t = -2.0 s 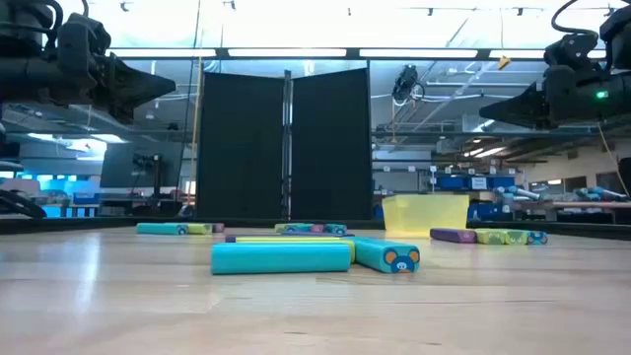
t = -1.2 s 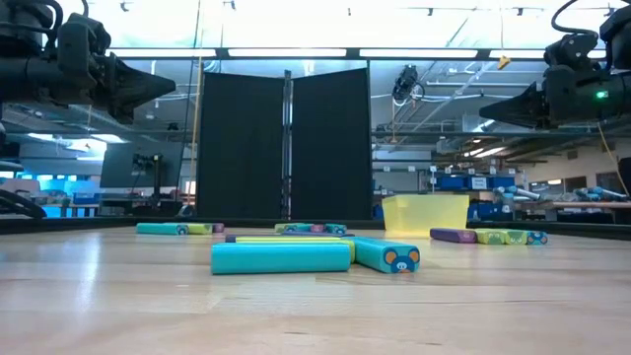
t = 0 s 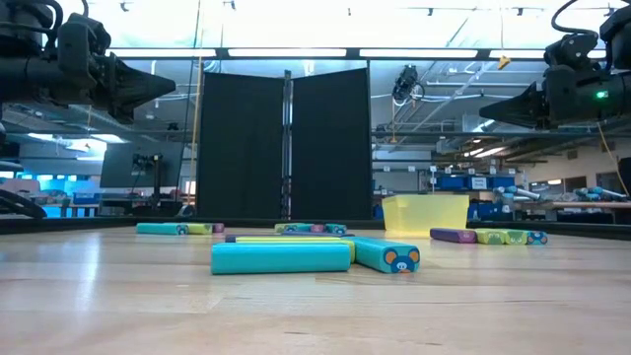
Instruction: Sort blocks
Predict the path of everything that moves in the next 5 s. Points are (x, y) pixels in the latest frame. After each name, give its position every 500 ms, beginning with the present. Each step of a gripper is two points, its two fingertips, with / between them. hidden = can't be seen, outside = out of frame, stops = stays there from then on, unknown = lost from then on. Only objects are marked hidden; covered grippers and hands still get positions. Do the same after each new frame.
robot's left gripper: (175, 87)/(174, 87) (175, 87)/(174, 87) (175, 85)/(174, 85) (174, 82)/(173, 81) (173, 128)/(173, 128) (207, 119)/(207, 118) (180, 179)/(179, 178) (197, 203)/(197, 202) (210, 216)/(204, 217) (202, 232)/(192, 234) (200, 233)/(191, 236)

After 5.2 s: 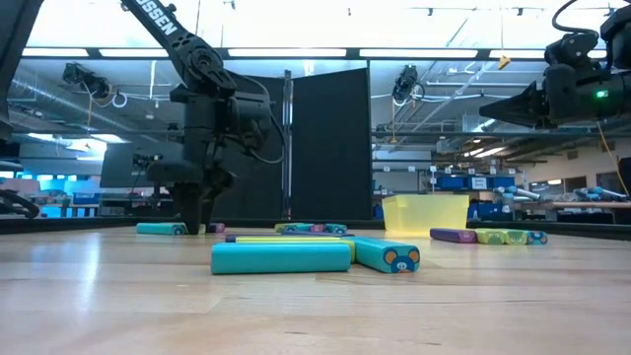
lime green block: (183, 229) (183, 229) (184, 227) (181, 225) (175, 198) (168, 164) (164, 144) hidden hidden hidden hidden
robot's left gripper: (201, 233)/(191, 236) (223, 227)/(213, 230) (195, 224)/(186, 225) (201, 226)/(192, 228) (191, 236)/(186, 237) (214, 191)/(210, 191) (109, 109)/(98, 103) outside outside outside outside

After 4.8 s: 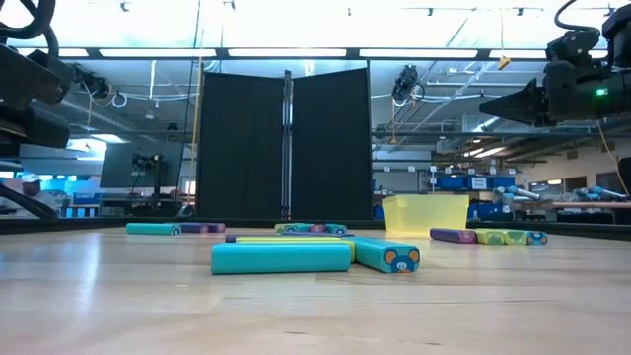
robot's left gripper: outside outside (182, 114)/(182, 114) (273, 101)/(273, 101) (263, 115)/(263, 115) (268, 104)/(268, 103) (269, 107)/(269, 107) (268, 117)/(268, 117) (268, 126)/(268, 126) (267, 130)/(267, 130) (266, 133)/(266, 133)
robot's right gripper: (479, 109)/(480, 109) (479, 109)/(480, 109) (479, 109)/(480, 109) (479, 108)/(480, 109) (481, 83)/(481, 84) (469, 116)/(470, 118) (460, 137)/(466, 143) (410, 132)/(416, 141) (431, 198)/(443, 204) (432, 227)/(452, 231) (433, 242)/(449, 243)

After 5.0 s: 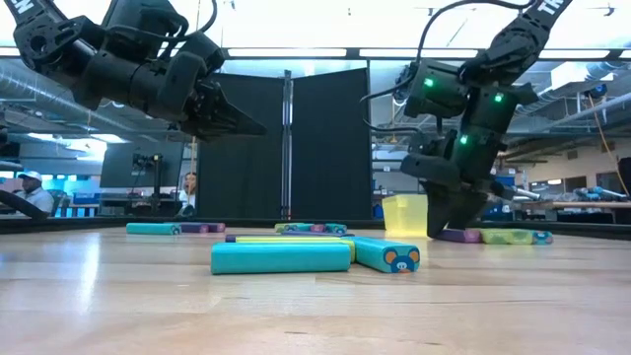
purple block: (456, 236) (432, 187) (420, 178) hidden hidden hidden hidden hidden hidden hidden hidden
lime green block: (510, 237) (529, 236) stops
teal block: (529, 237) (557, 237) (563, 237) stops
robot's right gripper: (433, 242)/(449, 243) (405, 191)/(413, 194) (396, 170)/(396, 169) (397, 215)/(395, 213) (402, 227)/(400, 223) (406, 208)/(403, 204) (371, 154)/(371, 154) (343, 146)/(343, 146) (333, 113)/(332, 119) (323, 96)/(323, 103) (316, 83)/(316, 90)

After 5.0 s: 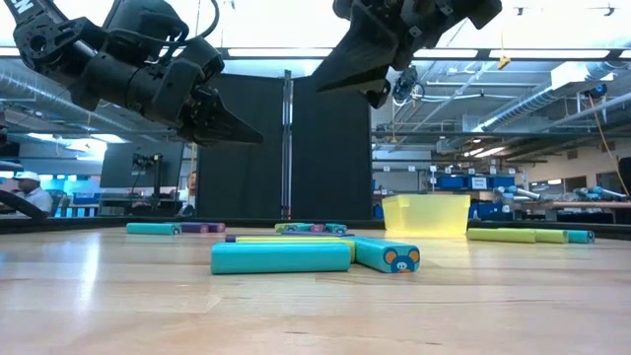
teal block with mouse face: (381, 253) (381, 253) (381, 253) (381, 253) (381, 253) (378, 250) (376, 247) (383, 246) (415, 249) (418, 249) (431, 247)
lime green block: (295, 250) (295, 250) (295, 250) (295, 250) (295, 250) (280, 251) (265, 252) (252, 252) stops
robot's right gripper: (316, 83)/(316, 90) (300, 159)/(301, 165) (330, 162)/(334, 172) (361, 182)/(385, 203) (364, 233)/(388, 245) (371, 229)/(372, 230) (366, 226)/(366, 226) (407, 243)/(408, 244) (405, 196)/(410, 202) (396, 233)/(417, 242) (415, 256)/(426, 256)

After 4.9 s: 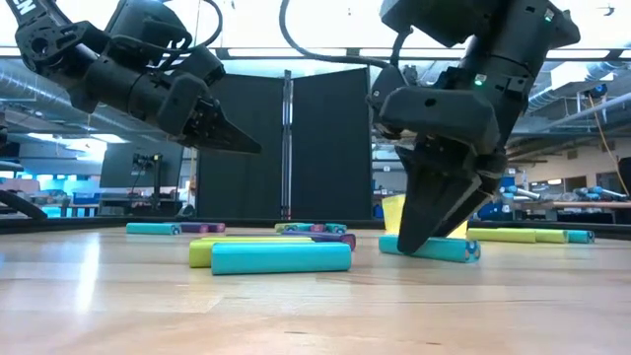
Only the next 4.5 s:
teal block with mouse face: (429, 248) (456, 221) (525, 118) hidden hidden hidden hidden hidden hidden hidden
robot's left gripper: (261, 151)/(261, 151) (261, 151)/(261, 151) (261, 151)/(261, 151) (261, 151)/(261, 151) (261, 152)/(261, 151) (261, 151)/(261, 151) (261, 151)/(261, 151) (259, 153)/(259, 153) (258, 163)/(258, 163) (246, 184)/(246, 184)
robot's right gripper: (411, 255)/(425, 255) (434, 245)/(438, 245) (602, 113)/(577, 122) outside outside outside outside (409, 122)/(408, 140) (354, 146)/(360, 153) (360, 158)/(366, 163)

